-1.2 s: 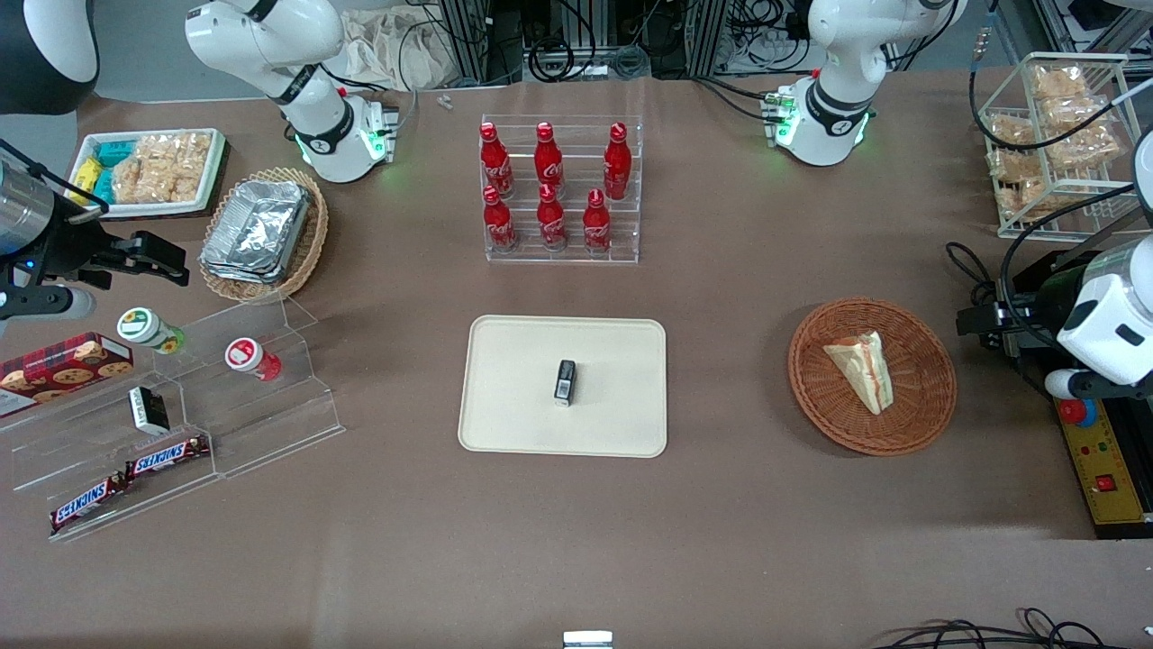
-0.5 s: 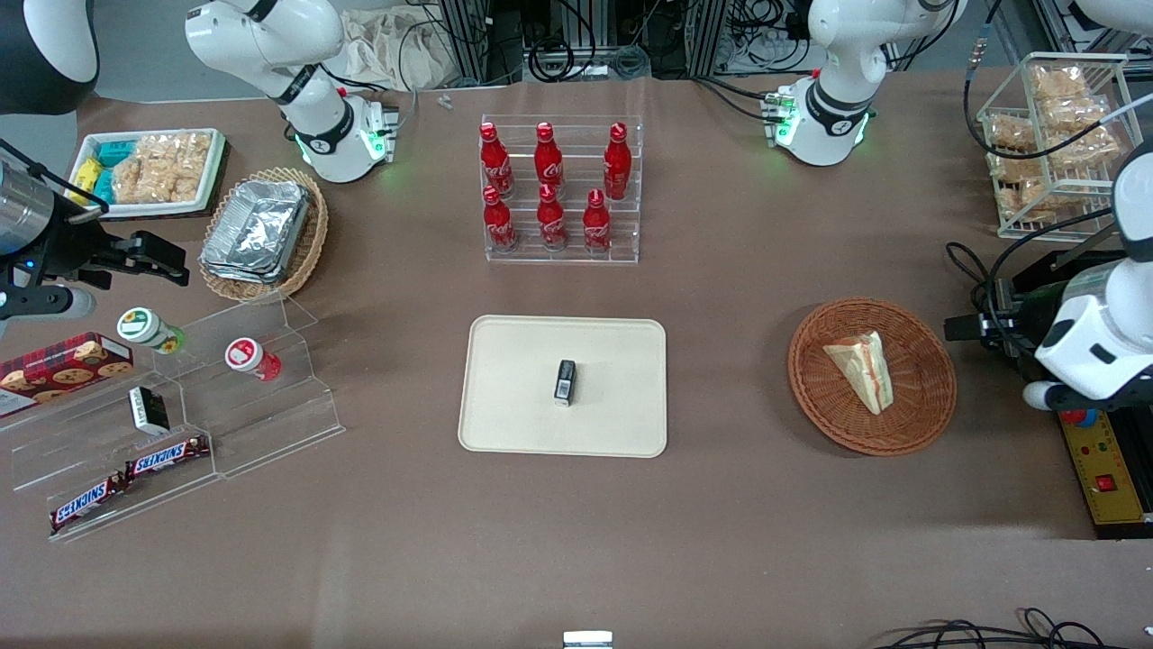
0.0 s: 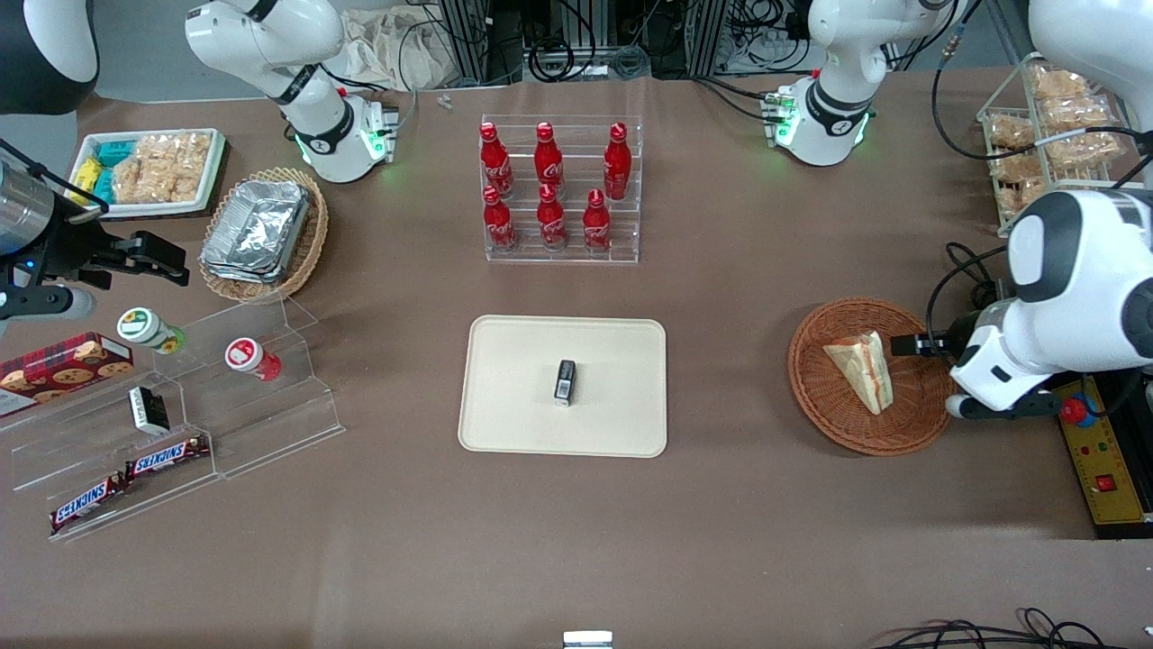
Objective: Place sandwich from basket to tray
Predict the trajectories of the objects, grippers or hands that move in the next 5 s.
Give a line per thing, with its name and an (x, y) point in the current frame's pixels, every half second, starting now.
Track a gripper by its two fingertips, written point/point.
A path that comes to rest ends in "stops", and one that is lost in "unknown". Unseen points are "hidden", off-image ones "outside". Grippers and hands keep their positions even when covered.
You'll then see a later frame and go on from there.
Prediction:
wrapped triangular sandwich: (863, 370) (863, 370) (864, 369) (866, 368) (873, 362) (891, 344) (902, 330) (778, 355) hidden hidden hidden
gripper: (896, 350)/(953, 346) (871, 357)/(923, 348) (861, 369)/(905, 353) (857, 371)/(898, 354) (857, 371)/(889, 357) (874, 352)/(892, 346) (902, 321)/(924, 315) (767, 345)/(789, 345) (666, 359)/(684, 360) (629, 366)/(646, 368) (621, 372)/(664, 373)

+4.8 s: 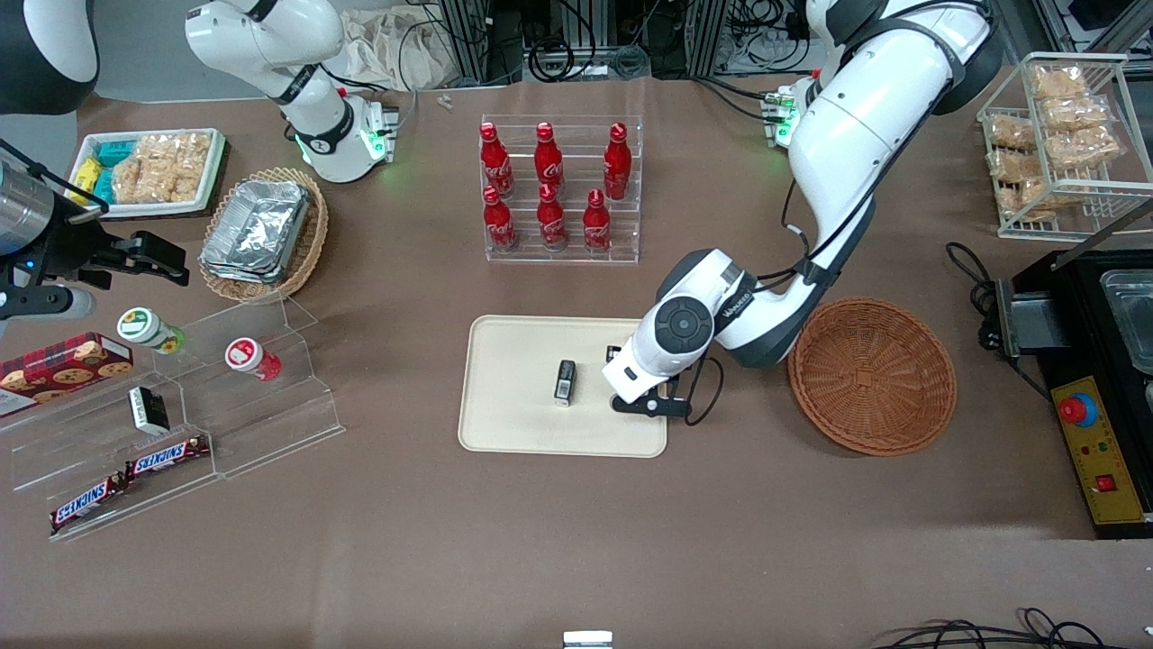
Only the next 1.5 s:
gripper: (624, 370)/(655, 372) (669, 361)/(722, 361) (811, 327)/(877, 333) (935, 311)/(1008, 318)

